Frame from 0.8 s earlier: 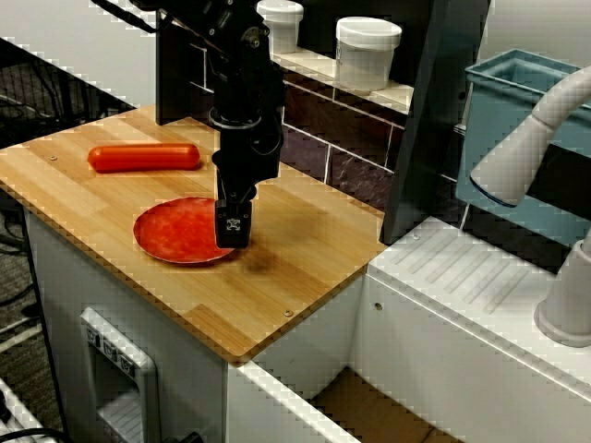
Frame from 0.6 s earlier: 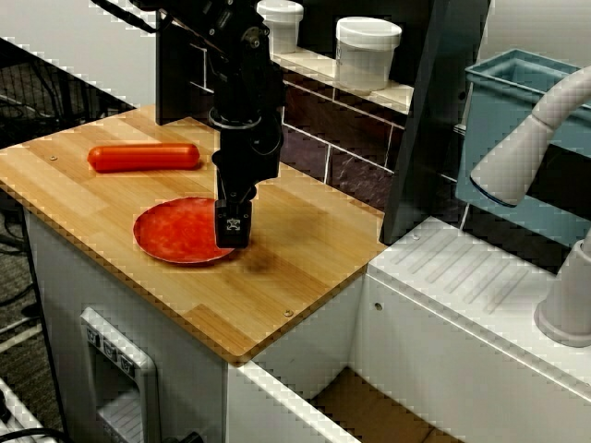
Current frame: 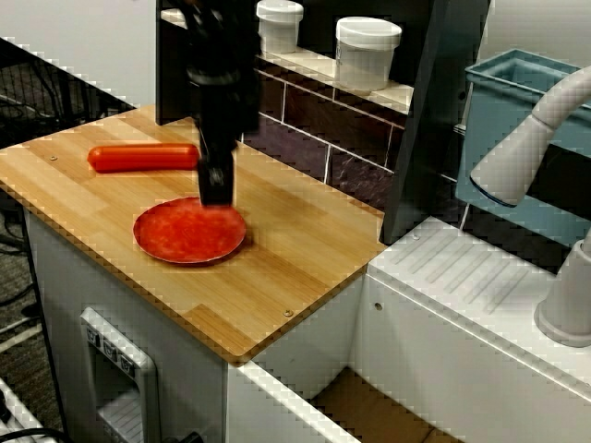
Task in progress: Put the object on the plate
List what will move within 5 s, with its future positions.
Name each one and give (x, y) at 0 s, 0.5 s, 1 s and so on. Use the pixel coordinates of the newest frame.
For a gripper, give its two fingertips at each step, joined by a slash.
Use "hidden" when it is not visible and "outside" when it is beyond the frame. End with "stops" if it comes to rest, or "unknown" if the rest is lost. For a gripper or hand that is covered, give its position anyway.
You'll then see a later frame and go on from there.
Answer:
red toy sausage: (144, 158) (144, 158) (144, 158) (144, 158) (144, 158) (144, 158) (144, 158) (145, 158) (146, 158) (156, 136) (199, 140)
black robot gripper: (216, 204)/(222, 185) (175, 125)/(165, 122) (166, 129)/(157, 122) (156, 134)/(149, 123) (143, 143)/(140, 128) (139, 149)/(137, 134) (138, 162)/(136, 145) (138, 165)/(137, 150) (139, 169)/(138, 154) (145, 147)/(145, 134) (187, 154)/(188, 140)

